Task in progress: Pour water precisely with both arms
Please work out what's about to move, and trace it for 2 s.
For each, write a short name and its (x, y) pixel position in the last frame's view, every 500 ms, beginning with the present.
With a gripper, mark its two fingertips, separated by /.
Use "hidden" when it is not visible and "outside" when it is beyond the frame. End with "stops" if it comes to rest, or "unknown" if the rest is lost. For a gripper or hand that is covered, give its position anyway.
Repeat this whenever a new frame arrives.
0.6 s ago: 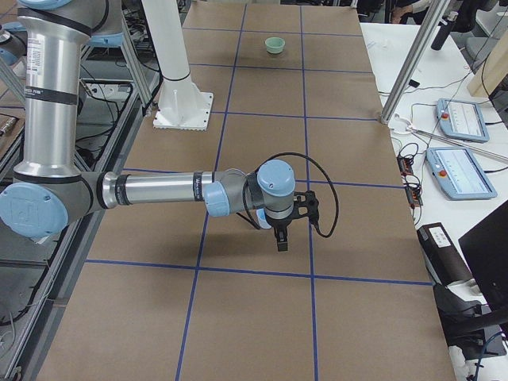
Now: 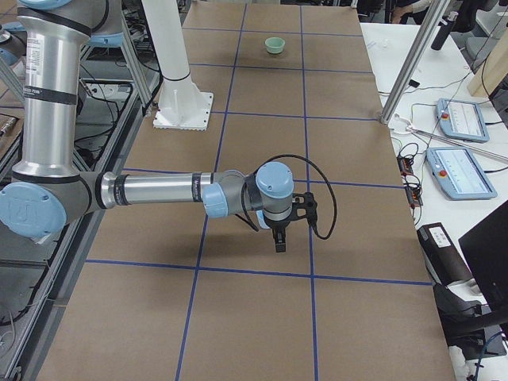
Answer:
robot's right gripper: (277, 220)/(281, 247) (277, 220)/(280, 247) (278, 220)/(281, 247) (277, 225)/(281, 251) (270, 234)/(276, 259)

